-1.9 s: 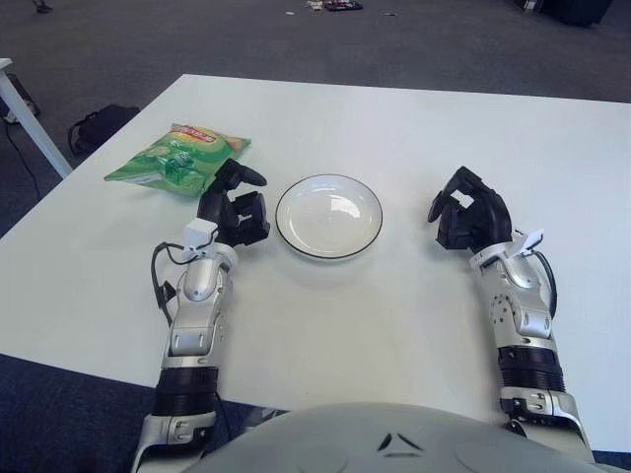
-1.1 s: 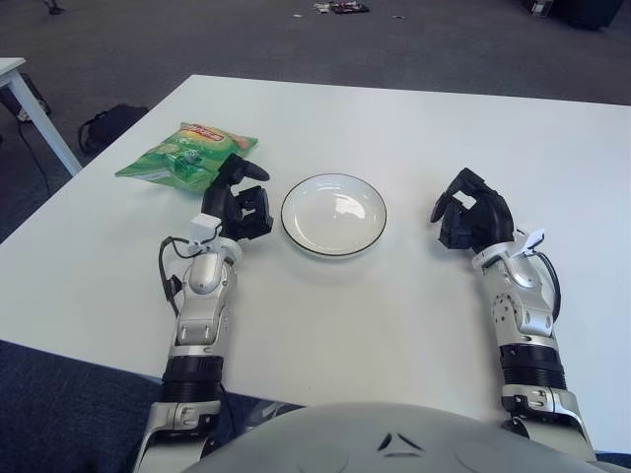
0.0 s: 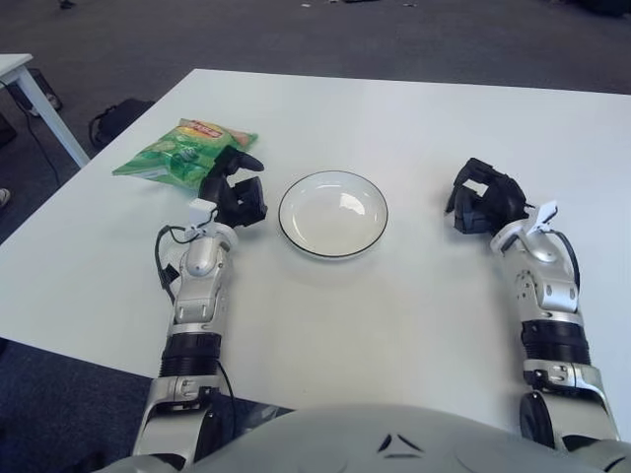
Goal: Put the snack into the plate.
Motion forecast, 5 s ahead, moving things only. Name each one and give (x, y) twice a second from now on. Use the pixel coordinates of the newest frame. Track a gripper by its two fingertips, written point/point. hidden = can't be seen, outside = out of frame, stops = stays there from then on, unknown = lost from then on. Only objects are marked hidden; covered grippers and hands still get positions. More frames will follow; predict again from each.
green bag of potato chips: (186, 154) (174, 155) (160, 157) (172, 159) stops
left gripper: (258, 177)/(263, 169) (252, 164)/(258, 156) (241, 137)/(246, 128) (228, 113)/(234, 102) (229, 95)/(227, 81) (228, 84)/(219, 66) (219, 98)/(207, 77) (211, 112)/(194, 88) (194, 131)/(172, 98) (186, 140)/(159, 107) (193, 133)/(164, 112)
right gripper: (457, 190)/(447, 212) (466, 170)/(456, 194) (466, 169)/(456, 194) (463, 174)/(454, 199) (463, 178)/(454, 203) (462, 182)/(455, 206) (462, 184)/(455, 208) (462, 186)/(455, 210) (469, 185)/(455, 212) (474, 183)/(455, 213) (475, 183)/(455, 213)

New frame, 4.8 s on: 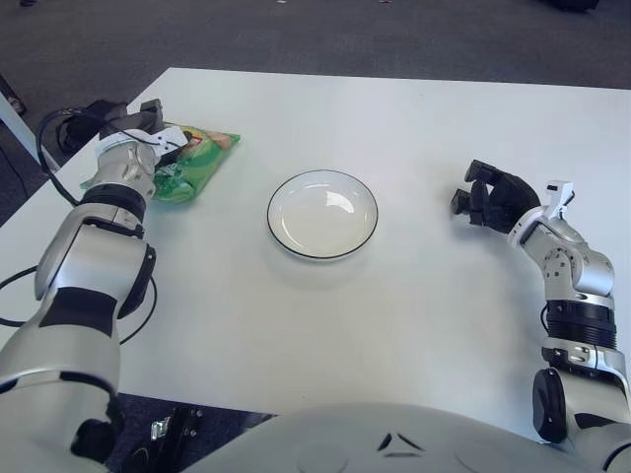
green bag of potato chips: (169, 163) (169, 163) (169, 163) (168, 163) (166, 166) (163, 168) (158, 171) (150, 174) (145, 175) (138, 178) (130, 182)
left gripper: (190, 135)/(161, 113) (197, 129)/(170, 109) (205, 118)/(179, 96) (213, 109)/(190, 84) (216, 124)/(201, 100) (219, 139)/(212, 116) (220, 150)/(215, 128) (218, 155)/(204, 132) (218, 158)/(196, 134) (215, 162)/(187, 134) (211, 163)/(177, 128)
right gripper: (475, 183)/(455, 213) (475, 183)/(455, 213) (475, 183)/(456, 213) (475, 183)/(455, 213) (476, 182)/(455, 211) (477, 182)/(454, 210) (477, 182)/(456, 207) (476, 184)/(463, 203) (474, 191)/(467, 204) (471, 199)/(468, 208) (470, 198)/(467, 207)

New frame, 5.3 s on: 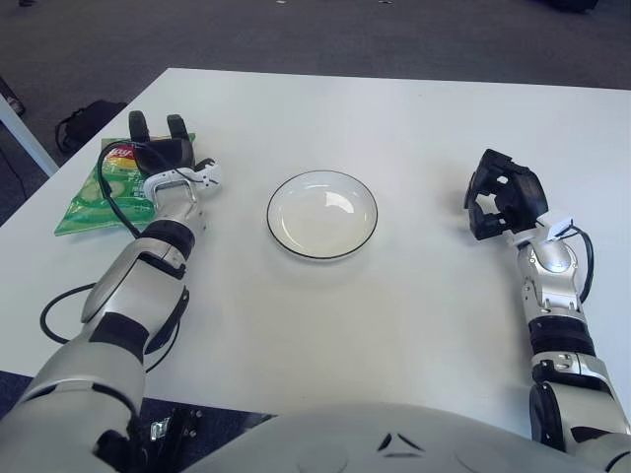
green bag of potato chips: (129, 182) (129, 182) (129, 182) (126, 181) (121, 178) (116, 175) (121, 169) (158, 161) (185, 160) (207, 160) (227, 161)
left gripper: (212, 160)/(175, 116) (213, 147)/(167, 90) (205, 138)/(148, 74) (190, 145)/(128, 87) (174, 162)/(113, 116) (158, 179)/(98, 145) (164, 174)/(111, 143) (187, 155)/(151, 128) (199, 154)/(180, 121) (213, 163)/(206, 126) (229, 174)/(231, 135)
right gripper: (469, 199)/(465, 208) (469, 200)/(465, 210) (468, 202)/(463, 212) (468, 203)/(462, 213) (469, 204)/(462, 213) (470, 204)/(462, 214) (471, 205)/(462, 215) (471, 207)/(461, 217) (471, 208)/(461, 218) stops

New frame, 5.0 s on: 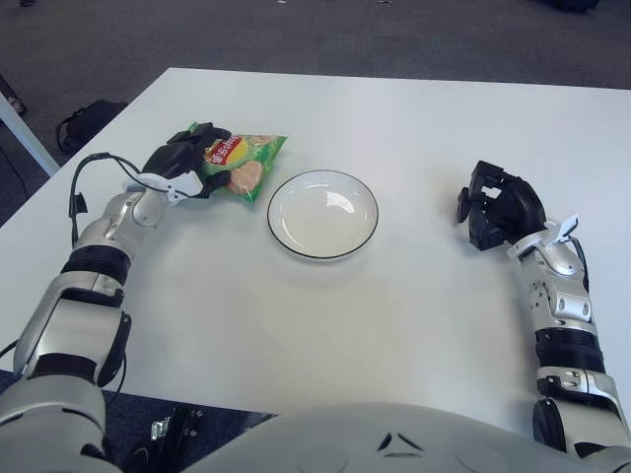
green bag of potato chips: (227, 161) (230, 160) (232, 160) (233, 158) (228, 154) (225, 153) (224, 149) (245, 139) (280, 132) (311, 164) (341, 206)
left gripper: (229, 174)/(231, 135) (230, 183)/(235, 139) (231, 191)/(239, 143) (231, 196)/(242, 145) (227, 189)/(238, 141) (219, 180)/(230, 138) (218, 173)/(229, 133) (237, 163)/(249, 119) (263, 163)/(277, 111) (287, 190)/(312, 141) (310, 224)/(348, 181)

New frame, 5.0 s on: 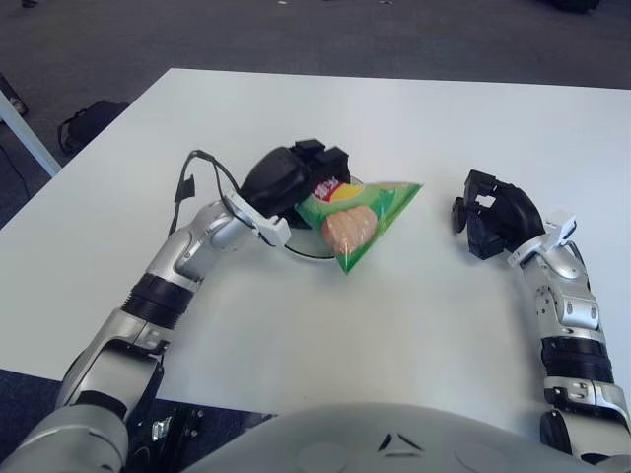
green bag of potato chips: (341, 206) (346, 217) (347, 216) (347, 215) (350, 220) (348, 221) (348, 219) (324, 233) stops
left gripper: (310, 224)/(348, 181) (314, 229)/(352, 196) (316, 229)/(353, 197) (316, 233)/(351, 197) (310, 238)/(360, 189) (306, 235)/(362, 178) (302, 220)/(355, 158) (293, 207)/(339, 145) (288, 204)/(324, 148) (289, 204)/(323, 151) (288, 202)/(317, 151)

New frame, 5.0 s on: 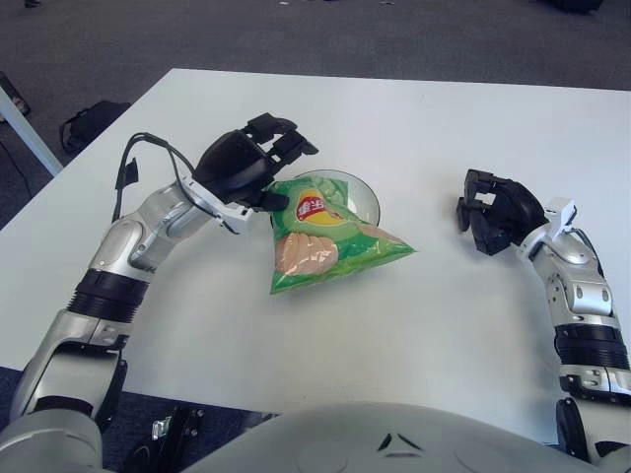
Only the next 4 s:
left gripper: (288, 202)/(317, 151) (282, 180)/(295, 123) (264, 163)/(260, 103) (248, 152)/(232, 109) (230, 159)/(220, 143) (229, 164)/(223, 157) (231, 168)/(229, 162) (235, 174)/(234, 166) (240, 176)/(240, 167)

